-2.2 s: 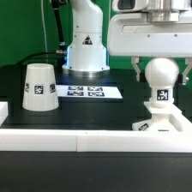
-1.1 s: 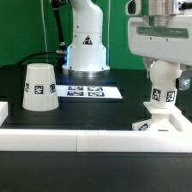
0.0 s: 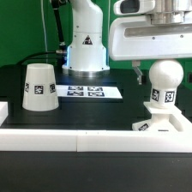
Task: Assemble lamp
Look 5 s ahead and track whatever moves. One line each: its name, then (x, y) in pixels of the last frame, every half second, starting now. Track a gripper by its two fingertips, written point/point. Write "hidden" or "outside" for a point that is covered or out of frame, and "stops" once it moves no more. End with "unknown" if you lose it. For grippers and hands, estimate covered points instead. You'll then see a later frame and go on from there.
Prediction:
white lamp bulb: (165, 82) (165, 82) (165, 82) (165, 82) (165, 82) (167, 81) (173, 80) (169, 82) (167, 82) (165, 82) (165, 83)
gripper: (148, 84)/(187, 82) (149, 85)/(181, 80) (150, 86)/(172, 80) (164, 84)/(168, 75) (169, 83)/(162, 73) (161, 85)/(153, 76) (154, 81)/(154, 80) (148, 78)/(148, 78) (145, 85)/(142, 79) (153, 87)/(149, 77) (169, 88)/(164, 78)

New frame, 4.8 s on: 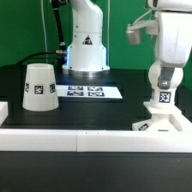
white lamp bulb: (165, 83) (165, 83) (164, 83) (160, 83) (160, 83) (161, 83) (163, 83) (165, 82) (165, 82) (166, 82) (169, 80)
white lamp base: (159, 123) (159, 123) (159, 123) (155, 123) (154, 123) (155, 123) (158, 123) (159, 123) (159, 122) (160, 122) (159, 120)
gripper: (165, 87)/(161, 77) (167, 89)/(163, 79) (166, 89)/(163, 80) (156, 88)/(163, 81) (151, 87)/(168, 81) (147, 85)/(174, 83) (148, 85)/(180, 84) (151, 84)/(183, 86) (155, 83)/(181, 87) (160, 82)/(178, 87) (168, 80)/(175, 85)

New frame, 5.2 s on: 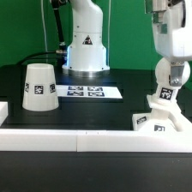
white lamp bulb: (170, 80) (159, 80) (154, 80) (154, 80) (154, 80) (154, 80) (154, 81) (152, 81) stops
white lamp base: (158, 119) (154, 121) (150, 121) (150, 121) (150, 121) (150, 121) (150, 121) (148, 122) stops
gripper: (170, 79)/(176, 85) (170, 79)/(179, 85) (172, 67)/outside (168, 67)/outside (153, 62)/(184, 65) (148, 62)/(180, 65) (120, 62)/(155, 62) (84, 60)/(118, 60) (49, 56)/(82, 57) (50, 57)/(82, 58) (46, 58)/(76, 58)

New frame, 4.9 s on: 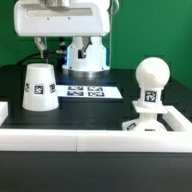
white lamp bulb: (152, 81) (152, 81) (152, 81) (152, 81) (152, 81) (152, 81) (152, 81) (152, 81) (154, 81) (159, 81) (161, 81)
white lamp base: (148, 122) (148, 122) (148, 122) (148, 122) (148, 122) (148, 122) (148, 122) (148, 122) (149, 122) (153, 123) (156, 123)
white lamp shade: (40, 88) (40, 88) (40, 88) (40, 88) (41, 87) (42, 86) (68, 68) (93, 57) (111, 48) (133, 32) (149, 29)
gripper: (47, 58)/(77, 58) (47, 60)/(75, 61) (42, 69)/(71, 70) (41, 72)/(69, 74) (52, 75)/(56, 75) (53, 75)/(55, 75) (81, 55)/(83, 55) (115, 39)/(117, 39) (117, 39)/(119, 39) (146, 16)/(148, 16) (170, 8)/(173, 8)

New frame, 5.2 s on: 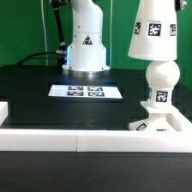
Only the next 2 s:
white lamp base: (157, 123) (155, 122) (153, 121) (151, 121) (151, 121)
white lamp shade: (155, 29) (160, 60) (157, 79) (155, 86) (155, 86)
gripper: (174, 13)/(177, 12) (180, 44)/(183, 44) (181, 61)/(184, 61) (169, 55)/(190, 54) (166, 50)/outside

